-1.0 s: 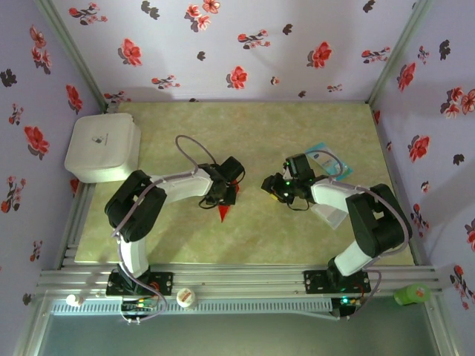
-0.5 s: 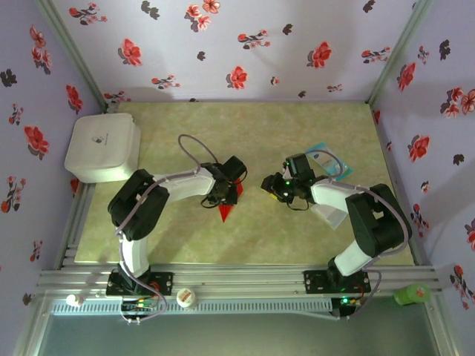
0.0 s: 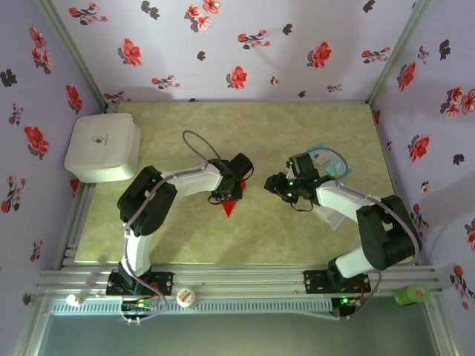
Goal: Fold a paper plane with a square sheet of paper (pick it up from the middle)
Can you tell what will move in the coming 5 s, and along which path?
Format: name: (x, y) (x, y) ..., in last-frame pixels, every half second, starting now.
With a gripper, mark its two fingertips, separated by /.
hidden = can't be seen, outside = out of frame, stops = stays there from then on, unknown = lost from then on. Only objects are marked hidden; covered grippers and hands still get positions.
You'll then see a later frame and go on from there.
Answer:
robot's left gripper: (226, 196)/(232, 196) (227, 194)/(234, 193) (224, 194)/(232, 194) (225, 190)/(233, 190) (225, 188)/(233, 188) (224, 191)/(229, 191) (224, 192)/(230, 191) (224, 193)/(234, 191) (224, 192)/(234, 191) (224, 189)/(234, 188) (223, 180)/(237, 178)
robot's right gripper: (266, 187)/(274, 192) (269, 187)/(277, 192) (270, 186)/(278, 191) (271, 186)/(279, 191) (271, 186)/(279, 191) (271, 186)/(279, 191) (270, 186)/(279, 191) (270, 186)/(279, 192) (269, 186)/(279, 192) (269, 186)/(279, 192) (272, 186)/(284, 192)

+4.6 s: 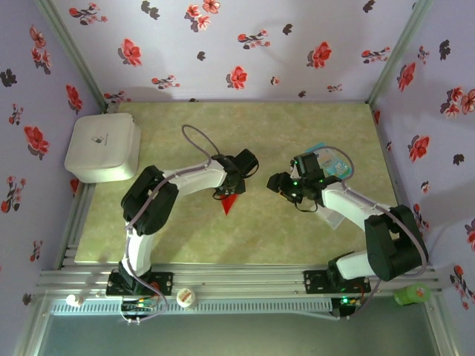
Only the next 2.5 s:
robot's left gripper: (224, 189)/(234, 188) (221, 176)/(236, 174) (149, 167)/(176, 159) (123, 176)/(149, 171) (130, 169)/(156, 167) (128, 167)/(154, 164)
robot's right gripper: (269, 186)/(279, 192) (274, 184)/(286, 190) (310, 157)/(336, 162) (318, 163)/(343, 167) stops

